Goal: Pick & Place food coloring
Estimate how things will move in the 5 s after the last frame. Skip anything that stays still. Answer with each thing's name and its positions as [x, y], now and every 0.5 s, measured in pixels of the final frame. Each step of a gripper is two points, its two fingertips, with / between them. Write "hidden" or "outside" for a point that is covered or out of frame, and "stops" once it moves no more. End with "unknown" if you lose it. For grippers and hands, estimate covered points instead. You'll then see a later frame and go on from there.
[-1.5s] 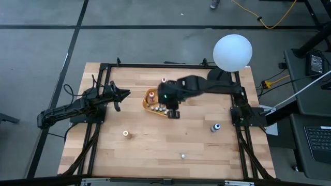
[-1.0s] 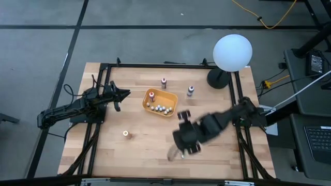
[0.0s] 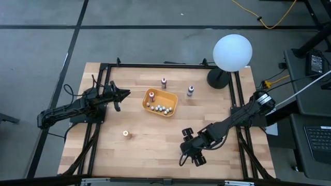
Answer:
robot's right gripper: [188, 155]/[185, 148] [185, 161]/[183, 153] [183, 159]/[181, 152] [183, 159]/[182, 154] [183, 159]/[183, 156] [169, 136]/[169, 133] [166, 103]/[166, 100] [167, 89]/[167, 86] [166, 88]/[166, 85] [163, 87]/[163, 85] [166, 89]/[166, 86]

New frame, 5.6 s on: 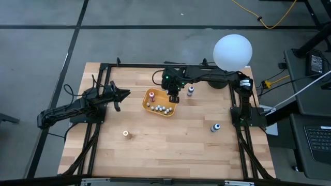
robot's right gripper: [168, 94]/[168, 92] [166, 102]/[166, 100] [166, 107]/[166, 104] [166, 108]/[166, 105] [166, 108]/[166, 105] [166, 108]/[166, 105] [165, 103]/[165, 99] [168, 93]/[168, 88] [188, 96]/[188, 91] [209, 100]/[209, 99] [210, 105]/[210, 105]

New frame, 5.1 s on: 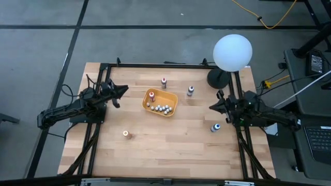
robot's left gripper: [128, 86]/[129, 88] [127, 84]/[128, 85] [128, 85]/[128, 86] [129, 90]/[130, 91] [126, 91]/[126, 92] [131, 105]/[130, 106] [134, 123]/[134, 123] [123, 131]/[123, 132] [125, 134]/[125, 134] [124, 128]/[124, 133] [127, 129]/[128, 138]
robot's right gripper: [210, 108]/[210, 107] [210, 111]/[210, 111] [208, 99]/[208, 99] [207, 102]/[207, 102] [207, 104]/[207, 104] [208, 109]/[208, 109] stops

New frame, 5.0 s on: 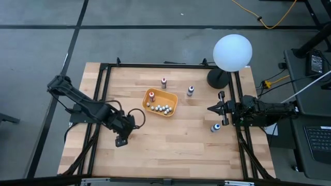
robot's left gripper: [127, 129]/[128, 138] [126, 129]/[127, 138] [127, 130]/[127, 139] [125, 132]/[126, 138] [127, 130]/[128, 137] [127, 131]/[128, 136] [131, 130]/[132, 134] [151, 107]/[152, 111] [164, 93]/[165, 96] [161, 91]/[162, 94] [161, 92]/[161, 95]

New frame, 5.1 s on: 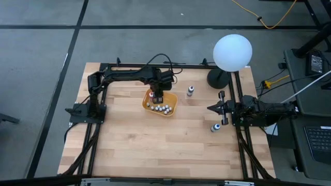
robot's left gripper: [160, 92]/[161, 95] [159, 91]/[159, 95] [159, 92]/[159, 96] [158, 90]/[158, 95] [162, 78]/[163, 84] [161, 73]/[163, 81] [164, 75]/[165, 82] [165, 77]/[165, 83] [163, 80]/[164, 85] stops

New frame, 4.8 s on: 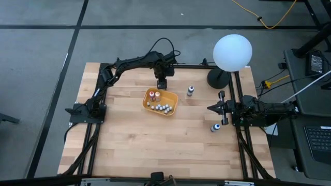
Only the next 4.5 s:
robot's left gripper: [164, 82]/[164, 85] [164, 82]/[164, 85] [165, 82]/[165, 87] [165, 82]/[166, 87] [166, 83]/[166, 86] [173, 77]/[173, 81] [171, 84]/[171, 88] [167, 94]/[167, 98] stops

